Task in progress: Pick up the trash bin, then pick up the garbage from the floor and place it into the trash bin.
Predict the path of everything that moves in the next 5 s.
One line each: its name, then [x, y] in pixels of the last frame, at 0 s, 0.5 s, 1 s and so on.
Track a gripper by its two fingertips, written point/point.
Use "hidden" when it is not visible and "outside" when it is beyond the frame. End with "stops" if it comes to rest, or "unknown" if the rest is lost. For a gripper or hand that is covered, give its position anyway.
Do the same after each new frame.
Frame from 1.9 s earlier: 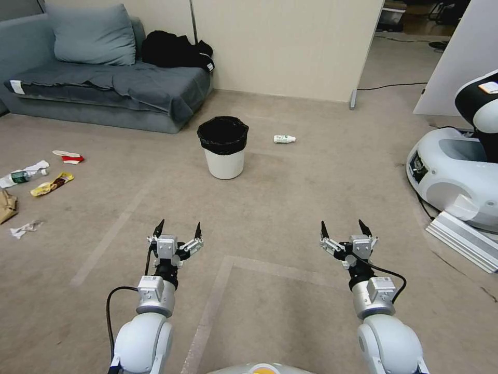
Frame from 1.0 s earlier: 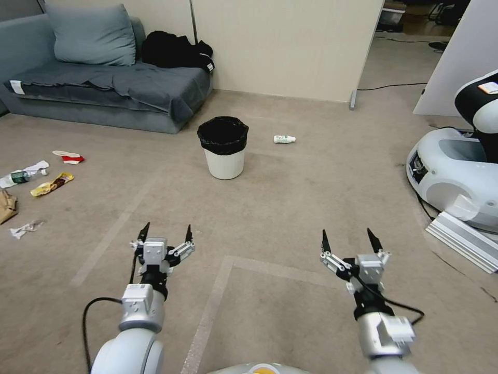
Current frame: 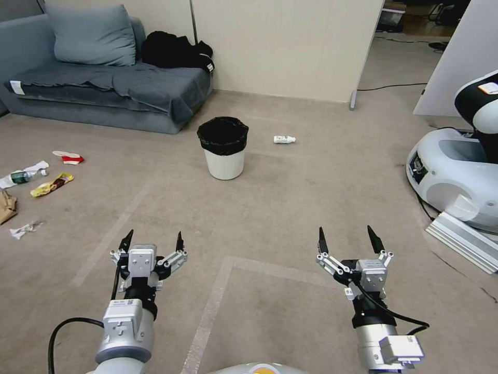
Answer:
white trash bin with black liner: [223, 147] [221, 157] [217, 184] [210, 222] [204, 253] [202, 266] [202, 266] [202, 266] [202, 266] [201, 267] [205, 270]
small white bottle with green label: [284, 139] [285, 146] [289, 168] [294, 194] [297, 216] [299, 225] stops
crushed red and white paper cup: [69, 157] [61, 167] [36, 193] [11, 226] hidden hidden hidden hidden hidden hidden hidden
robot's left gripper: [133, 232]/[180, 233] [134, 232]/[180, 233] [135, 231]/[181, 232] [136, 233]/[182, 234] [136, 233]/[182, 234] [136, 234]/[181, 234] [133, 242]/[176, 239] [133, 252]/[170, 246] [139, 261]/[174, 256] [155, 264]/[183, 259] [165, 266]/[178, 264]
robot's right gripper: [368, 228]/[321, 230] [377, 225]/[331, 225] [376, 225]/[330, 225] [374, 226]/[328, 226] [369, 224]/[324, 227] [367, 223]/[322, 227] [366, 223]/[320, 227] [363, 224]/[318, 229] [359, 227]/[316, 233] [358, 228]/[314, 234] [363, 223]/[317, 231]

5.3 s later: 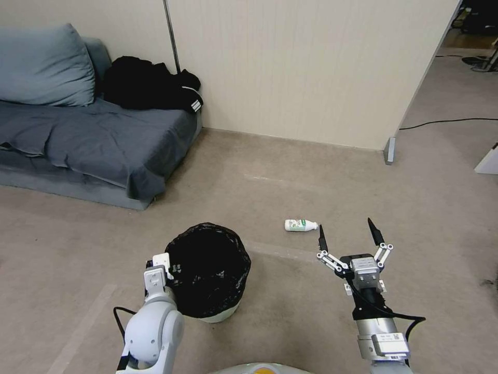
white trash bin with black liner: [207, 272] [206, 272] [204, 271] [202, 275] [207, 288] [211, 289] [210, 289] [209, 289] [205, 287] stops
small white bottle with green label: [300, 226] [300, 226] [299, 225] [299, 225] [299, 225] [299, 225] [300, 232] [301, 240] stops
robot's left gripper: [167, 270]/[175, 269] [161, 271]/[164, 270] [158, 270]/[160, 270] [157, 260]/[158, 260] [160, 271]/[160, 271] [163, 270]/[164, 270] [162, 270]/[163, 270] [161, 270]/[162, 270] [157, 268]/[158, 268] [156, 268]/[156, 268] [153, 268]/[154, 268]
robot's right gripper: [368, 221]/[321, 227] [367, 219]/[320, 225] [366, 217]/[318, 224] [365, 213]/[316, 221] [357, 215]/[310, 222] [349, 218]/[303, 228] [349, 219]/[303, 228] [355, 212]/[309, 221] [343, 198]/[304, 211] [321, 213]/[292, 232] [312, 222]/[291, 248]

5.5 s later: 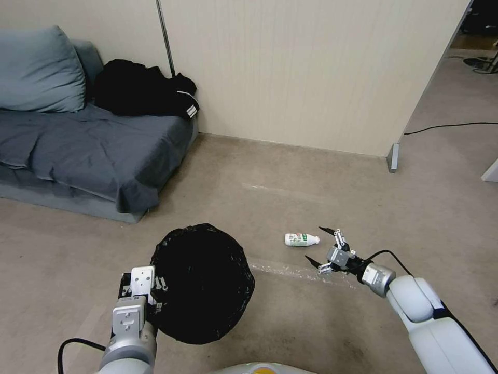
robot's left gripper: [154, 265]/[155, 265] [154, 266]/[154, 266] [154, 265]/[155, 265] [154, 266]/[154, 266] [152, 267]/[153, 267] [152, 268]/[152, 268] [150, 268]/[151, 268] [148, 270]/[149, 270] stops
robot's right gripper: [320, 229]/[307, 256] [324, 227]/[311, 253] [325, 232]/[312, 257] [314, 236]/[302, 260] [308, 239]/[296, 262] [307, 230]/[295, 252] [303, 222]/[292, 243] [299, 222]/[288, 242] [305, 229]/[292, 249] [306, 236]/[294, 250] [298, 240]/[293, 247]

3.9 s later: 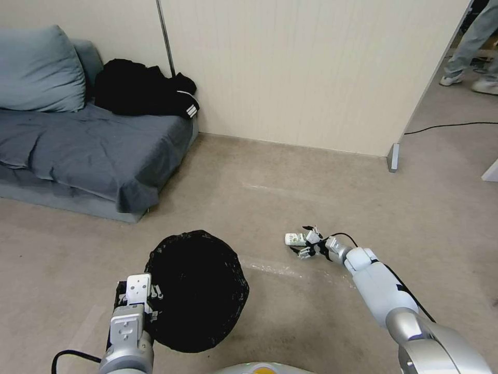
white trash bin with black liner: [195, 291] [195, 291] [195, 291] [195, 290] [198, 289] [202, 288] [205, 287] [207, 287] [207, 288] [205, 286] [205, 281]
small white bottle with green label: [301, 240] [297, 240] [293, 241] [291, 230] [273, 208] [236, 216] [203, 253] [193, 272] [187, 305] [186, 304] [188, 298]
robot's left gripper: [147, 273]/[148, 273] [146, 275]/[147, 274] [147, 273]/[148, 273] [148, 272]/[148, 272] [150, 273]/[151, 273] [156, 270]/[157, 270] [160, 269]/[160, 269] [160, 268]/[161, 268] [161, 268]/[162, 268] [159, 267]/[160, 267] [160, 262]/[161, 262]
robot's right gripper: [303, 227]/[291, 247] [307, 234]/[294, 250] [299, 239]/[293, 247] [298, 232]/[292, 238] [286, 200]/[277, 206] [240, 215]/[229, 225] [210, 254]/[201, 266] [207, 260]/[189, 285] [215, 257]/[188, 295] [242, 212]/[208, 248] [335, 218]/[294, 230]

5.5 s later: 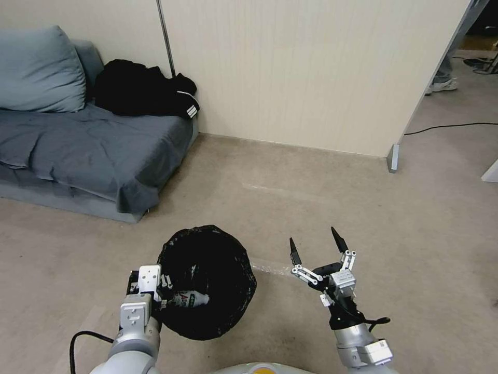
crushed red and white paper cup: hidden [0, 259] [50, 231] [111, 196] [171, 172] [223, 162] [271, 161] [290, 161] [291, 163] [293, 174] [299, 204]
robot's right gripper: [332, 230]/[292, 240] [330, 226]/[289, 235] [331, 221]/[289, 230] [326, 221]/[285, 231] [321, 222]/[280, 233] [320, 221]/[279, 233] [319, 218]/[279, 230] [322, 217]/[281, 229] stops

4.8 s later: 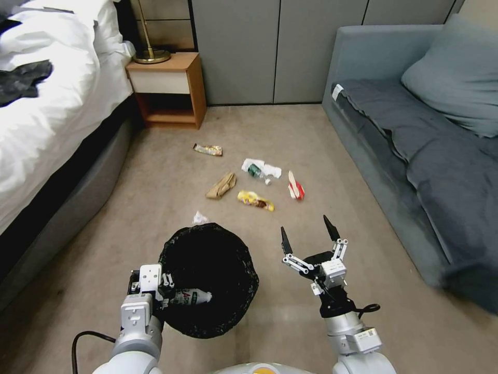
crushed red and white paper cup: [296, 187] [303, 230] [310, 273] [312, 281] [312, 281] [312, 281] [312, 281] [312, 281] [312, 280] [312, 280] [310, 271]
robot's right gripper: [324, 218]/[283, 229] [323, 219]/[282, 230] [321, 219]/[280, 231] [319, 219]/[278, 232] [322, 219]/[281, 232] [326, 231]/[290, 240] [324, 260]/[294, 267] [325, 275]/[297, 281] [323, 281]/[305, 285] [316, 282]/[312, 283] [315, 275]/[315, 275]

